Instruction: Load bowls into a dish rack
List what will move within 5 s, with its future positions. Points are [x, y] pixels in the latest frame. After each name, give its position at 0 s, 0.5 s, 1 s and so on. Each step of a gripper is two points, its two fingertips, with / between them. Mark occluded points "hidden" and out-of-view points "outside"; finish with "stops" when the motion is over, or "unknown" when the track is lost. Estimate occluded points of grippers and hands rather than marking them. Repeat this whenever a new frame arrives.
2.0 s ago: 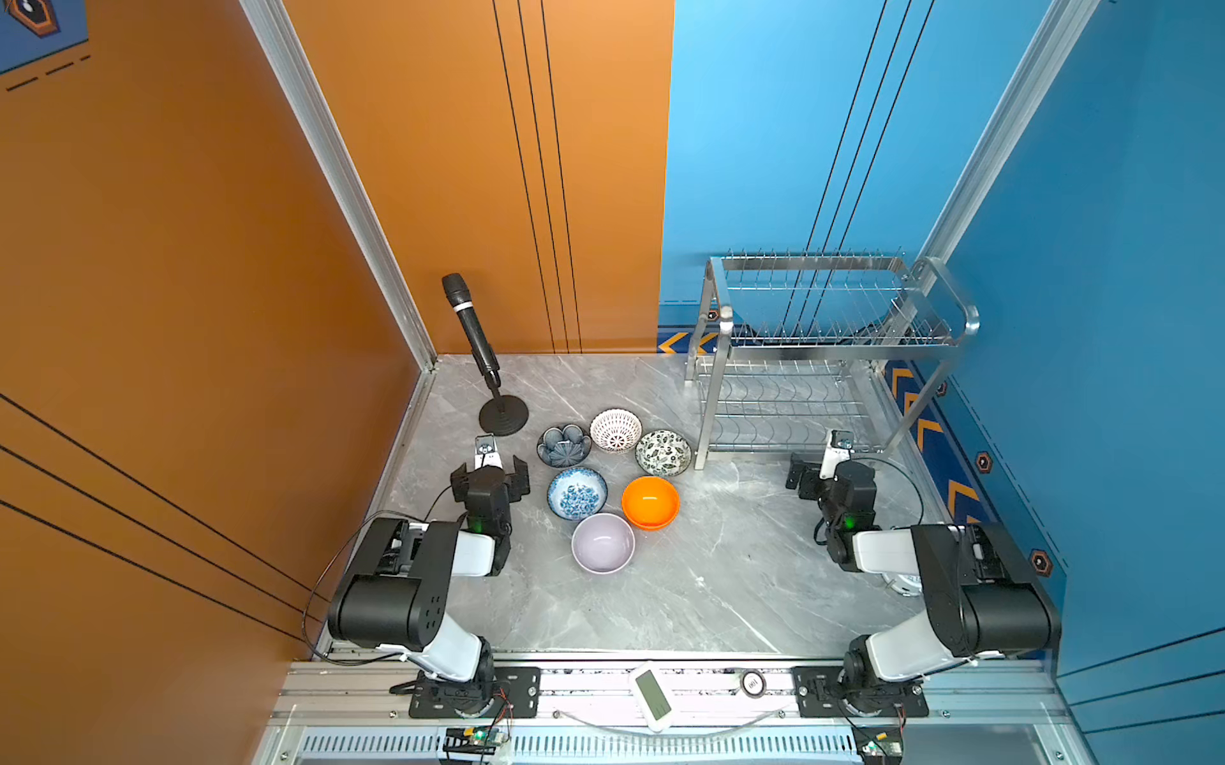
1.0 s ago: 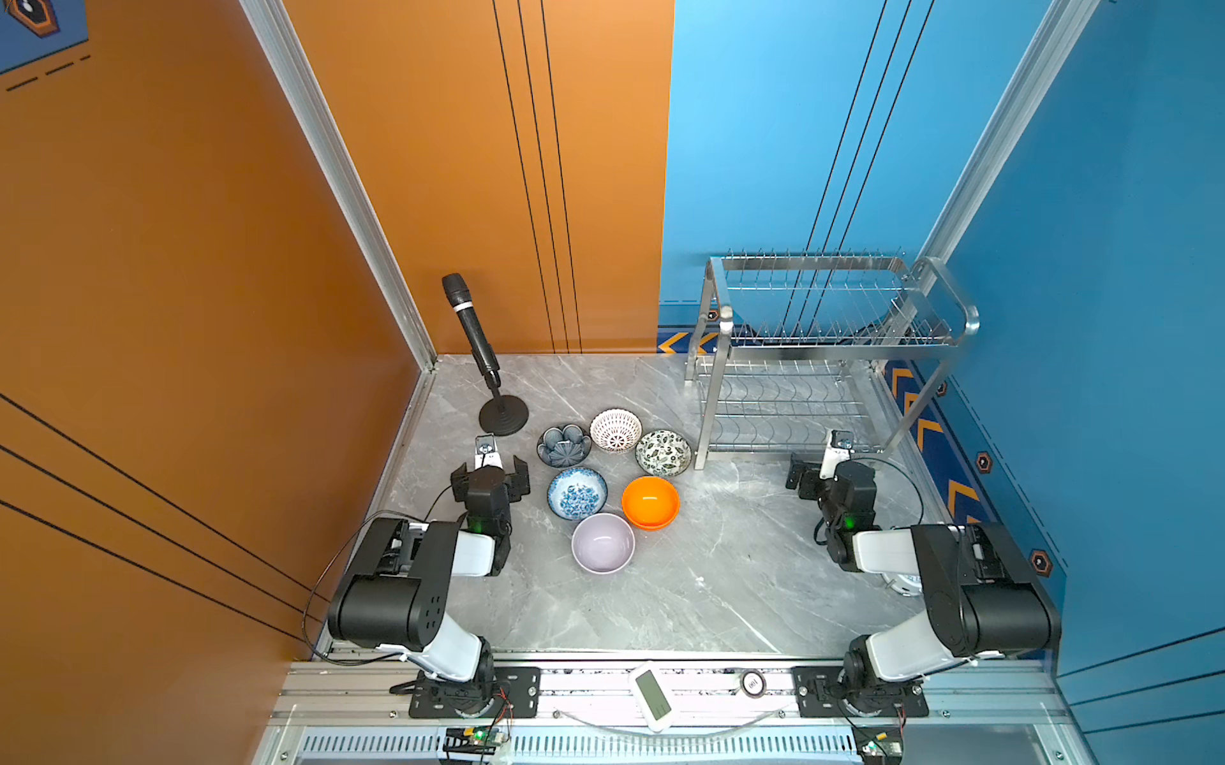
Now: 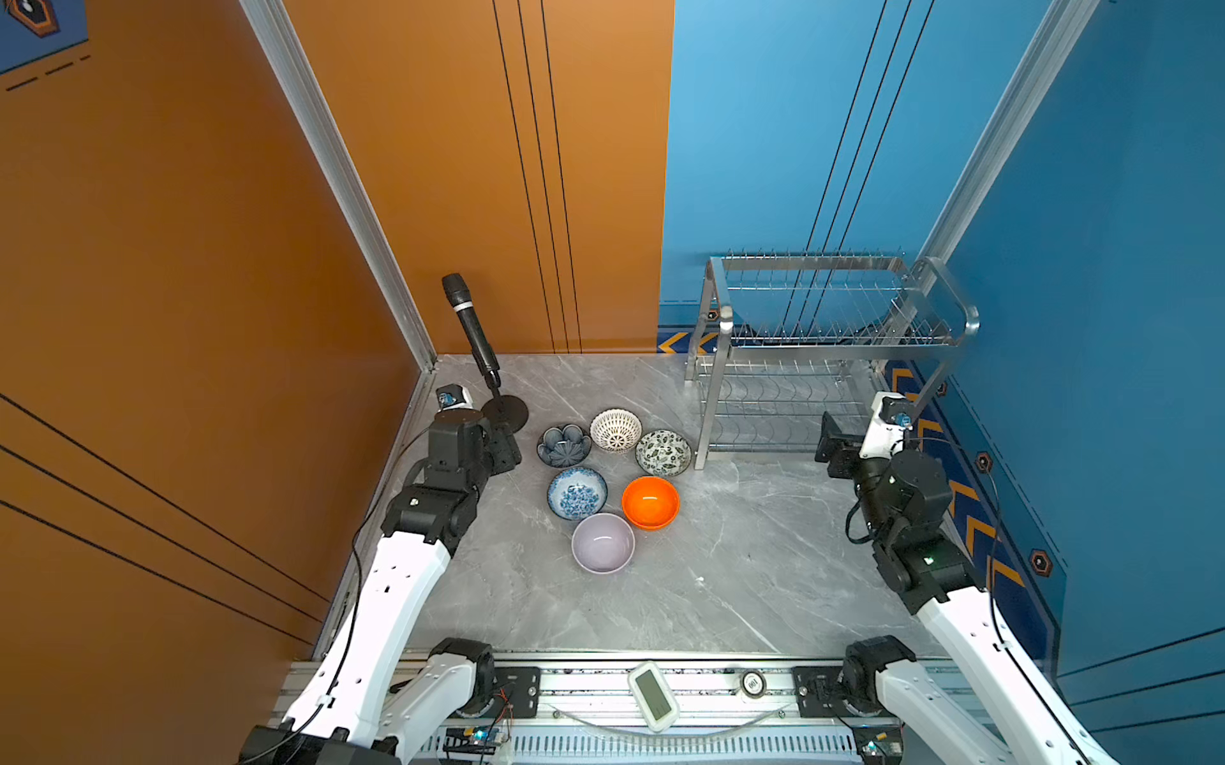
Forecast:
dark patterned bowl: [563, 446] [563, 446] [563, 446] [563, 446] [563, 446] [564, 446] [566, 446] [565, 431] [577, 416] [647, 445] [679, 469]
robot's left gripper: [473, 442]/[510, 430] [511, 451]/[545, 439] [530, 460]/[559, 451] [533, 465]/[558, 457] [536, 464]/[552, 458] [546, 457]/[548, 456] [546, 456]/[548, 455] [544, 442]/[546, 441] [552, 425]/[553, 425] [619, 449]/[621, 449] [653, 475]/[655, 475]
robot's right gripper: [825, 415]/[878, 419] [786, 414]/[823, 413] [765, 434]/[797, 433] [763, 436]/[794, 435] [760, 437]/[791, 436] [760, 437]/[791, 436] [760, 437]/[790, 436] [758, 438]/[787, 438] [745, 444]/[773, 443] [705, 464]/[725, 460] [701, 465]/[718, 463]

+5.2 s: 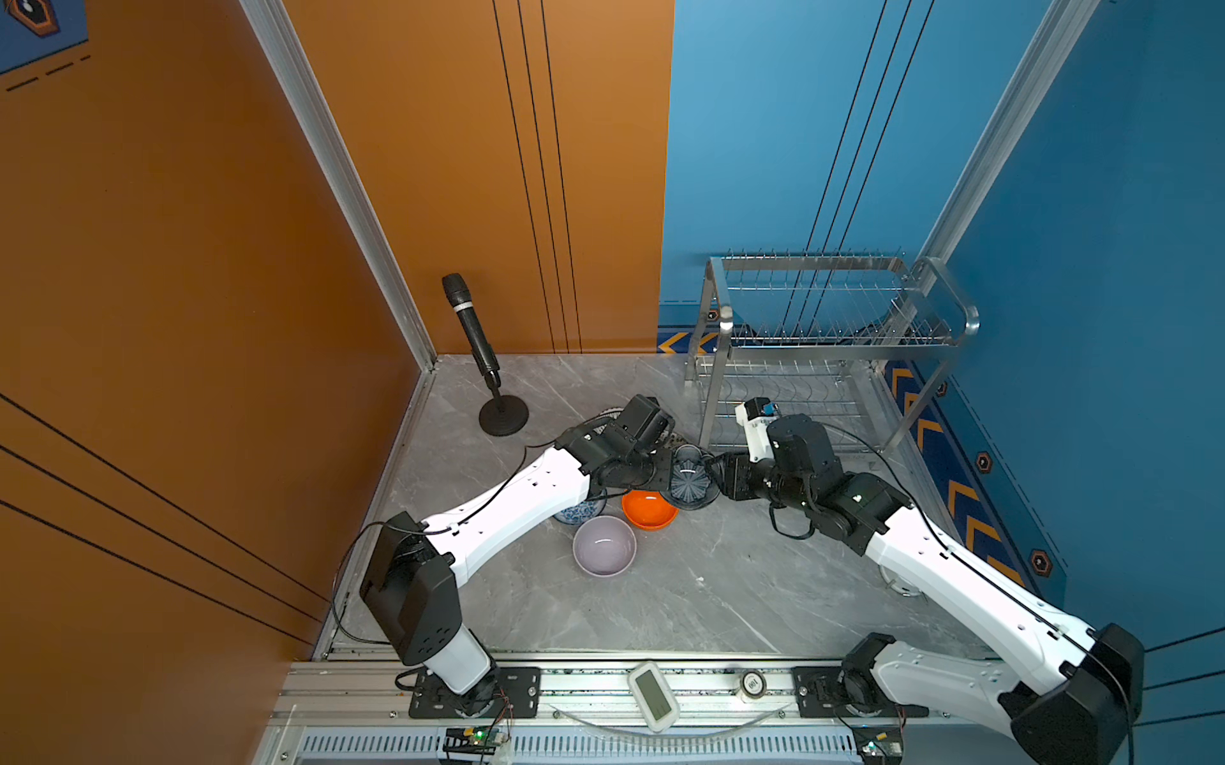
dark patterned bowl: [689, 478] [698, 486] [701, 486] [702, 486] [702, 486] [702, 486] [704, 485] [711, 483] [723, 482] [737, 482] [756, 479]
robot's left gripper: [662, 474]/[664, 474] [671, 480]/[673, 481] [673, 480]/[675, 481] [674, 479]/[676, 479] [675, 478]/[677, 478] [675, 475]/[683, 476] [671, 469]/[695, 472] [662, 465]/[699, 469] [646, 453]/[685, 455] [629, 455]/[668, 456] [621, 461]/[660, 461]
robot's right gripper: [705, 465]/[722, 464] [717, 469]/[731, 469] [720, 473]/[730, 473] [722, 475]/[728, 476] [725, 481]/[728, 481] [726, 482]/[728, 482] [729, 481]/[730, 481] [734, 479]/[736, 479] [748, 479]/[750, 479] [766, 479]/[768, 479] [786, 478]/[788, 478]

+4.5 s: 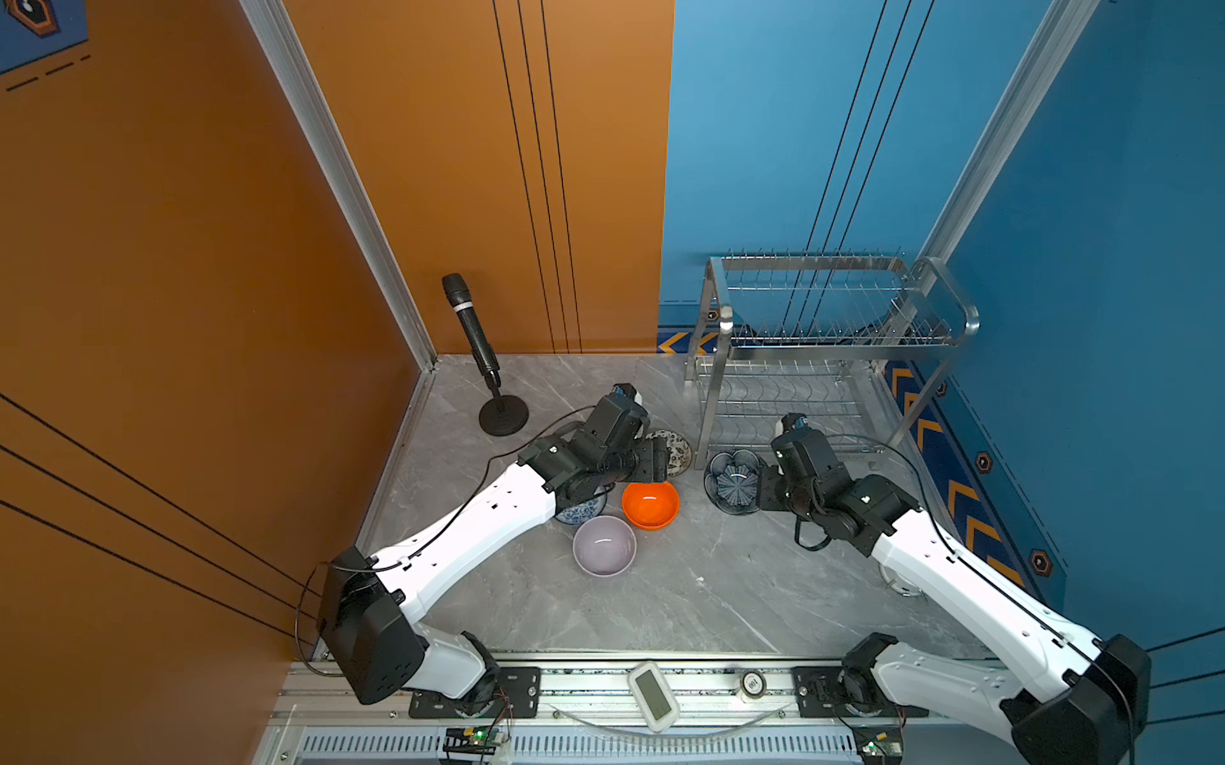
dark patterned bowl: [737, 482] [756, 479] [772, 475] [783, 470] [789, 469] [795, 463] [804, 446] [813, 426] [819, 410] [822, 399] [824, 392]
robot's left gripper: [629, 455]/[668, 456] [621, 461]/[660, 461] [617, 461]/[656, 461] [612, 464]/[651, 463] [606, 461]/[645, 460] [605, 461]/[644, 459] [602, 460]/[641, 457] [589, 453]/[627, 448] [585, 452]/[623, 447] [575, 449]/[612, 444] [573, 456]/[610, 450]
robot's right gripper: [766, 479]/[768, 479] [786, 478]/[788, 478] [803, 469]/[805, 469] [816, 465]/[818, 465] [822, 461]/[824, 461] [830, 455]/[832, 454] [837, 435]/[839, 434] [836, 420]/[837, 420] [833, 408]/[834, 407] [831, 393]/[832, 392] [831, 384]/[832, 384]

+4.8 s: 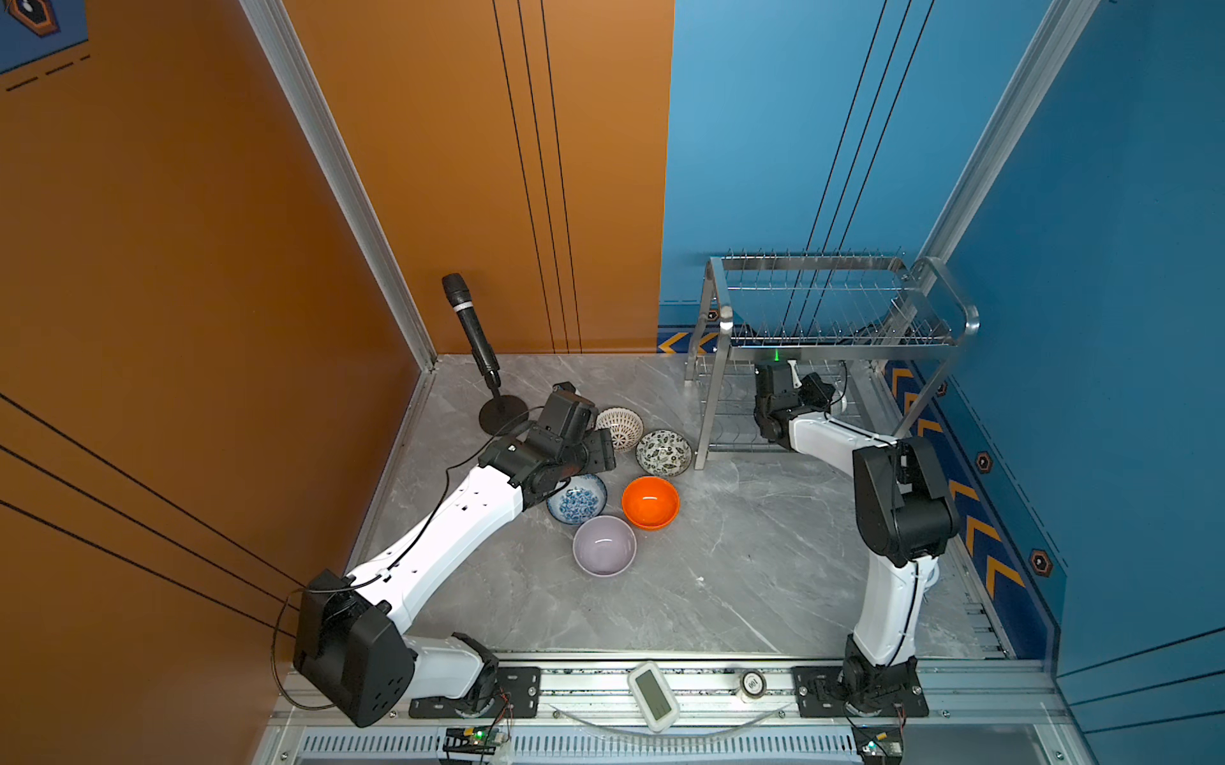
robot's left gripper: [574, 453]/[611, 447] [575, 459]/[612, 453] [582, 462]/[619, 457] [583, 463]/[620, 458] [584, 465]/[620, 460] [585, 468]/[621, 464] [589, 471]/[625, 467] stops
robot's right gripper: [831, 389]/[833, 388] [829, 375]/[830, 374] [833, 365]/[834, 364] [835, 354]/[836, 353] [849, 353]/[850, 352] [850, 361]/[851, 360] [850, 361]/[850, 361] [845, 363]/[846, 362] [837, 364]/[838, 363] [831, 369]/[839, 361] [824, 382]/[835, 370]

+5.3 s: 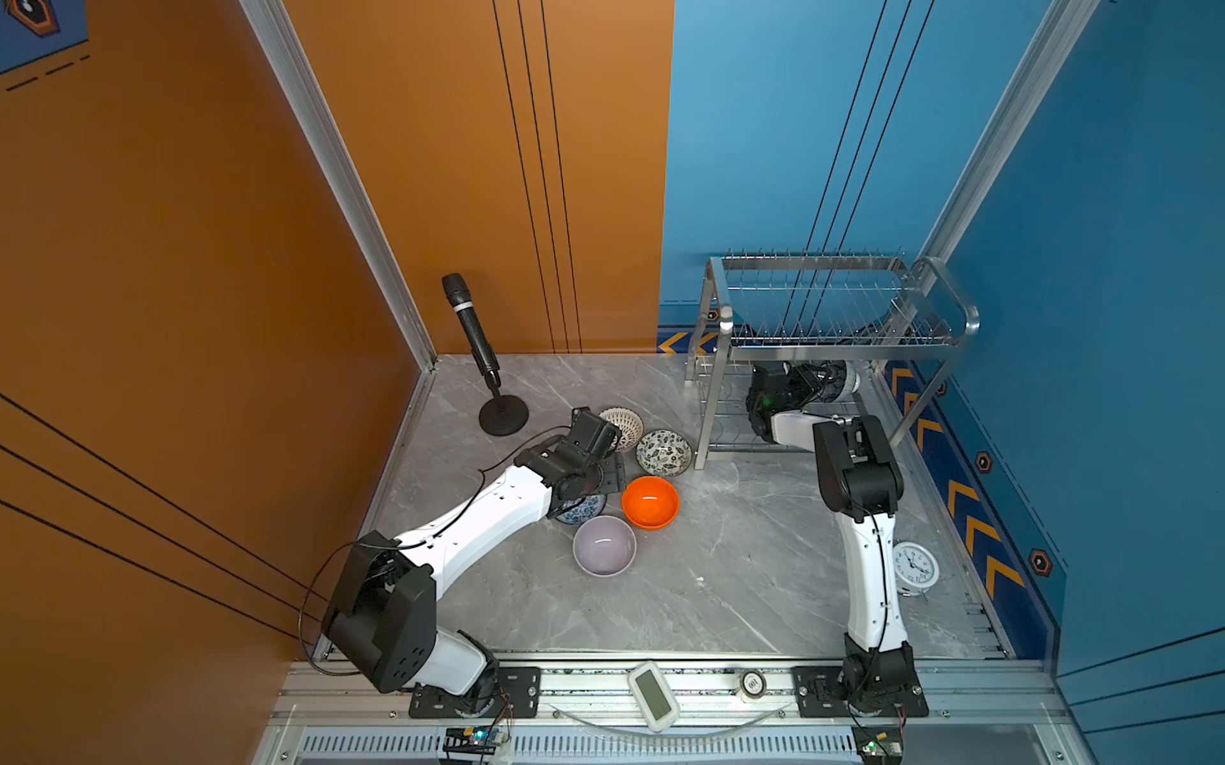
robot's left gripper: [583, 477]/[620, 473] [575, 481]/[613, 477] [561, 485]/[600, 481] [549, 491]/[587, 485] [530, 497]/[569, 487] [522, 507]/[561, 495] [527, 505]/[564, 494] [543, 507]/[568, 499] [551, 501]/[562, 498] stops
robot's right gripper: [819, 382]/[830, 370] [812, 387]/[825, 376] [812, 395]/[827, 385] [819, 416]/[838, 407] [825, 433]/[851, 426] [799, 474]/[833, 472] [781, 494]/[816, 494] [775, 500]/[811, 500] stops

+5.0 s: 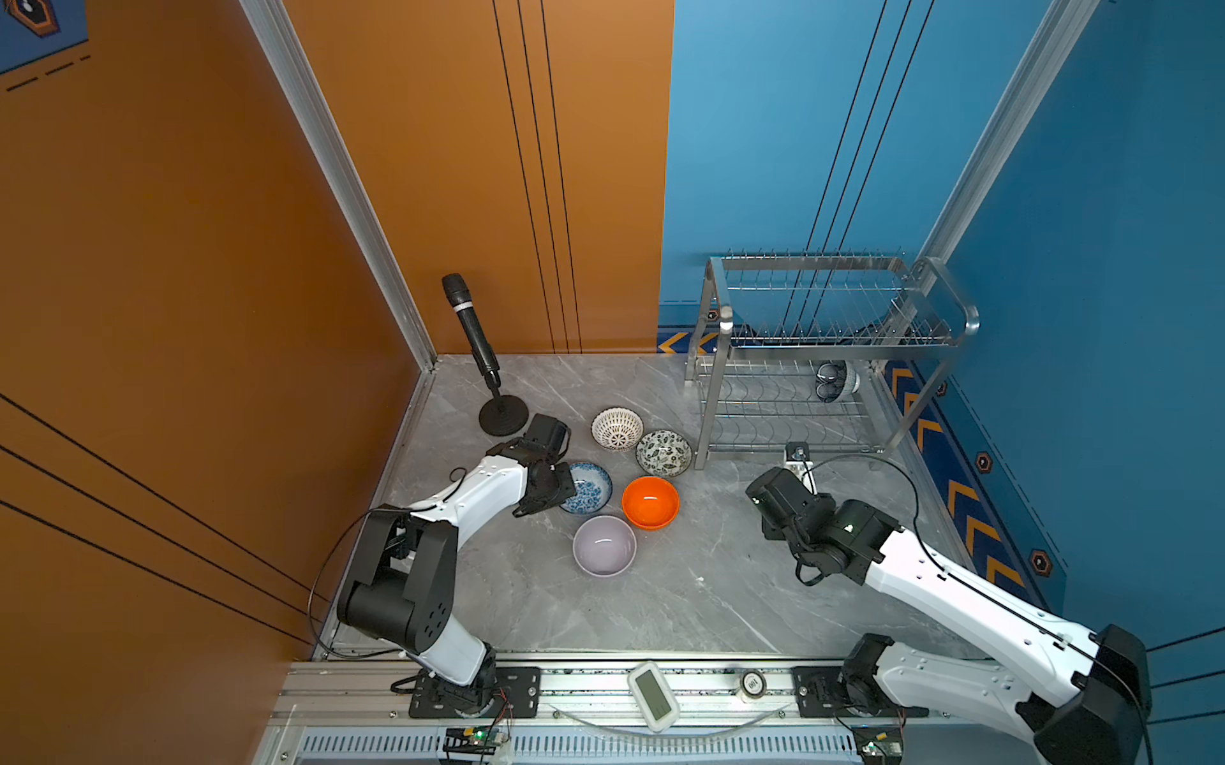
blue and white floral bowl: [584, 488] [591, 474] [624, 475] [654, 479] [669, 479] [676, 480] [681, 480] [686, 480] [699, 478] [746, 477] [784, 467]
robot's left gripper: [557, 497]/[559, 497] [555, 484]/[557, 483] [597, 479]/[600, 478] [627, 481]/[629, 481] [642, 477]/[644, 477] [648, 477]/[650, 477] [652, 477]/[654, 477] [652, 476]/[659, 476] [642, 473]/[673, 473] [629, 466]/[662, 464] [623, 462]/[657, 460]
robot's right gripper: [772, 502]/[807, 502] [752, 478]/[786, 479] [703, 469]/[734, 468] [682, 481]/[710, 479] [690, 479]/[705, 478] [701, 472]/[710, 472] [705, 476]/[706, 476] [708, 479]/[709, 479] [723, 477]/[724, 477] [778, 472]/[780, 472] [819, 456]/[820, 455]

